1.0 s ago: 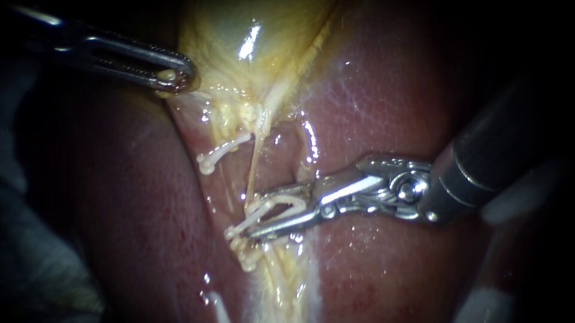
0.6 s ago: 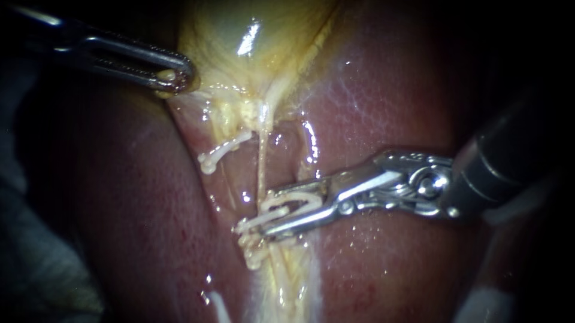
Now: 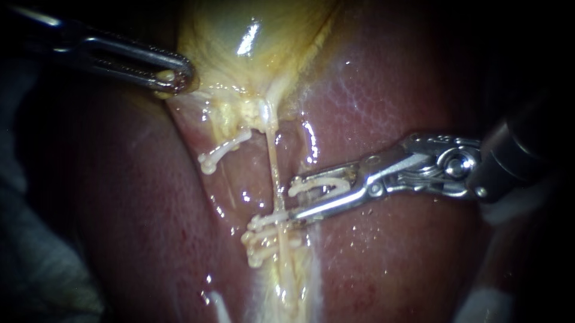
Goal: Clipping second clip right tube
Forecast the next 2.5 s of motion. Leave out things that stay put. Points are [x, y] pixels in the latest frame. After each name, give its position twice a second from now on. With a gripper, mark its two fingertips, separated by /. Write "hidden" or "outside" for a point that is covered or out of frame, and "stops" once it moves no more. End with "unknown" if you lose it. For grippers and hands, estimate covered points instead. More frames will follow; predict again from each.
white surgical clip: [305, 197] [292, 202] [274, 203] [268, 209] [267, 212] [265, 215]
thin pale tissue tube: [278, 186] [270, 186] [263, 186] stops
right gripper: [287, 219]/[294, 179] [273, 222]/[277, 187] [245, 225]/[251, 190] [240, 231]/[244, 196] [238, 231]/[240, 205] [236, 231]/[236, 214]

